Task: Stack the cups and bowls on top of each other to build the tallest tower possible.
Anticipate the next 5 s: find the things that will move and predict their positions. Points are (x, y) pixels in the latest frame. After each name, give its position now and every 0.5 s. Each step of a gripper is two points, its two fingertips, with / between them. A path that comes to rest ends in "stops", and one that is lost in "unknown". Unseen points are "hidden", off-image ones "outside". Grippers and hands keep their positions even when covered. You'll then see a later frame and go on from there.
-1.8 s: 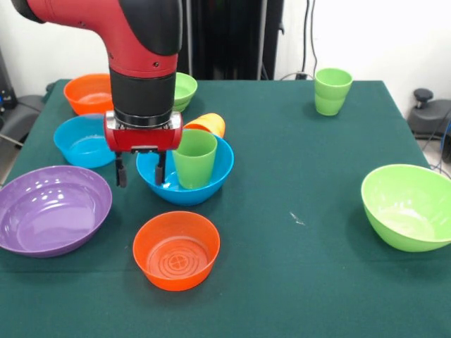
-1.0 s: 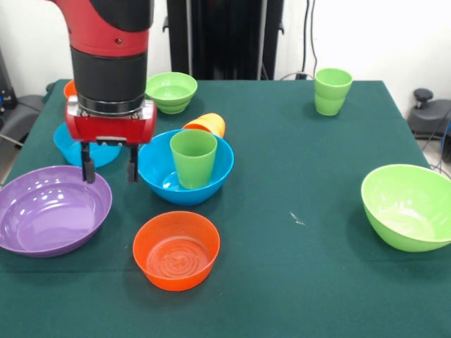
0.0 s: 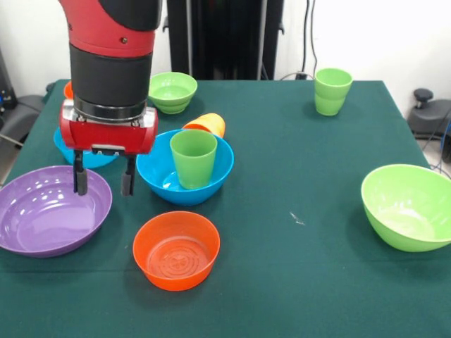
gripper: (123, 195)/(90, 193) (133, 208)/(101, 207) (137, 213)/(107, 211) (143, 214)/(114, 212) (144, 223)/(115, 220) (143, 227)/(113, 224) (137, 240)/(106, 236) (142, 253)/(111, 250) (154, 253)/(124, 250) (152, 228)/(121, 224) (146, 224)/(115, 219)

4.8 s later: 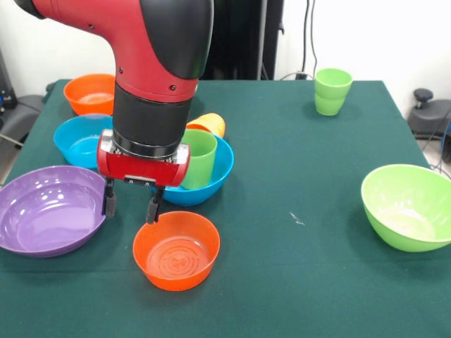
orange plastic bowl: (176, 251) (176, 251) (176, 251) (176, 251) (176, 251) (166, 245) (160, 231) (159, 226) (156, 228) (156, 230) (166, 240)
gripper: (148, 222)/(116, 218) (146, 229)/(116, 225) (152, 233)/(123, 230) (152, 233)/(123, 230) (149, 232)/(120, 228) (148, 231)/(120, 227) (151, 232)/(125, 229) (151, 233)/(124, 229) (151, 231)/(124, 228) stops

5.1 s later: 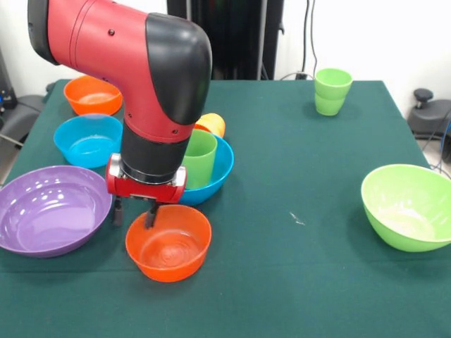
orange plastic bowl: (168, 242) (169, 235) (169, 233) (165, 231) (153, 230) (147, 228) (142, 215) (127, 186) (113, 143) (127, 131) (141, 120)
gripper: (148, 228)/(121, 224) (132, 226)/(132, 226) (130, 226)/(130, 226) (129, 222)/(129, 222) (119, 217)/(119, 217) (113, 215)/(113, 215) (107, 201)/(107, 201) (85, 159)/(85, 159) (74, 124)/(74, 124) (88, 113)/(88, 113) (103, 105)/(103, 105)

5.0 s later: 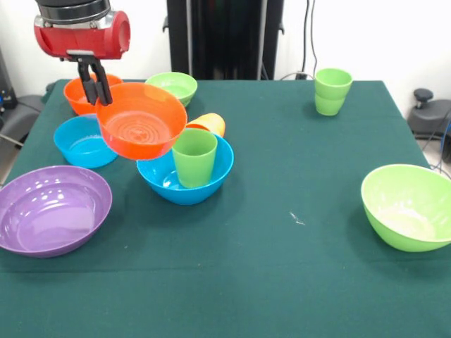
orange plastic bowl: (141, 120) (150, 112) (161, 108) (169, 105) (172, 104) (178, 104) (187, 106) (196, 111) stops
gripper: (103, 105)/(103, 105) (114, 99)/(114, 99) (127, 98)/(127, 98) (135, 96)/(135, 96) (140, 96)/(140, 96) (144, 97)/(144, 97) (152, 100)/(152, 100) (163, 106)/(163, 106) (167, 109)/(167, 109) stops

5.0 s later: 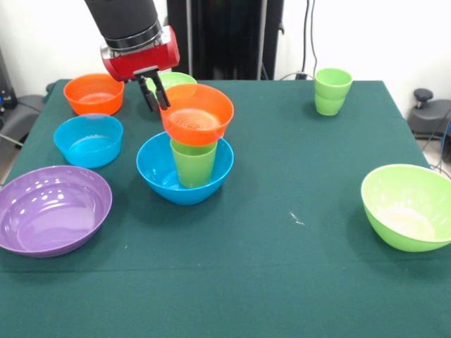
orange plastic bowl: (196, 114) (196, 115) (195, 115) (195, 115) (194, 119) (202, 125) (211, 125) stops
gripper: (164, 110)/(164, 110) (164, 110)/(164, 110) (163, 110)/(163, 110) (163, 111)/(163, 111) (161, 115)/(161, 115) (170, 121)/(170, 121) (180, 123)/(180, 123) stops

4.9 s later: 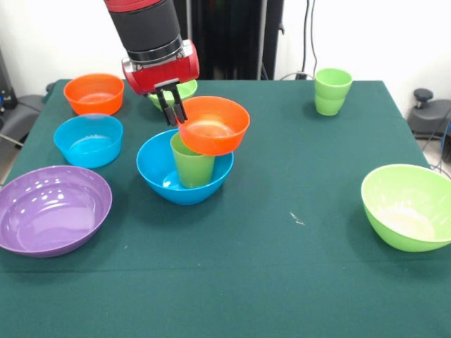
orange plastic bowl: (213, 125) (213, 125) (211, 126) (206, 126) (201, 125) (198, 124) (195, 124) (200, 124) (202, 125) (202, 125) (193, 124)
gripper: (181, 123)/(181, 123) (181, 124)/(181, 124) (180, 124)/(180, 124) (173, 123)/(173, 123) (169, 123)/(169, 123) (165, 123)/(165, 123) (163, 123)/(163, 123) (167, 122)/(159, 124) (175, 120)/(150, 127) (174, 121)/(150, 127) (154, 111)/(128, 116)

